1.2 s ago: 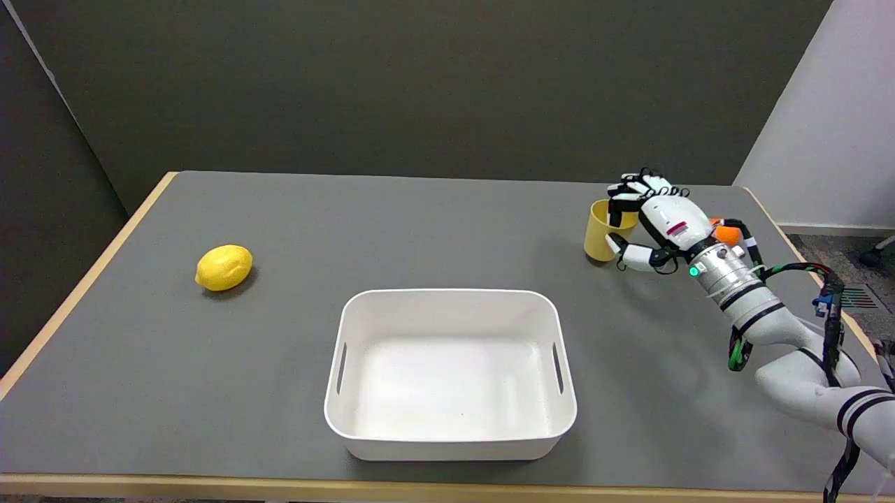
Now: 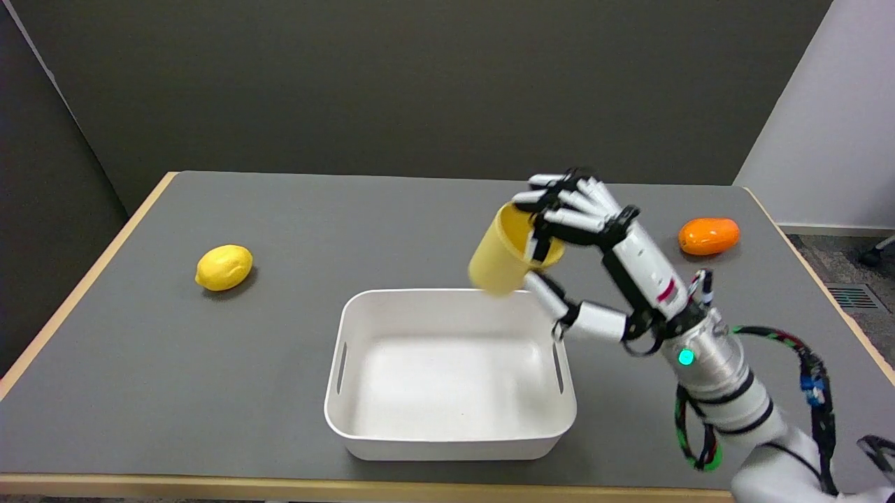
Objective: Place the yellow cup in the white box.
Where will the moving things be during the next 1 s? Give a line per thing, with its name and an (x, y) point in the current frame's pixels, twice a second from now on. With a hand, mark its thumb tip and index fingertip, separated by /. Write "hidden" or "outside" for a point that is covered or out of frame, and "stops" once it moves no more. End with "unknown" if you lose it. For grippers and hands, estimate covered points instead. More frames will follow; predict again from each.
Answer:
yellow cup: (512, 250) (489, 301) (494, 317)
robot hand: (529, 278)/(537, 261) (507, 328)/(515, 309) (509, 337)/(516, 320)

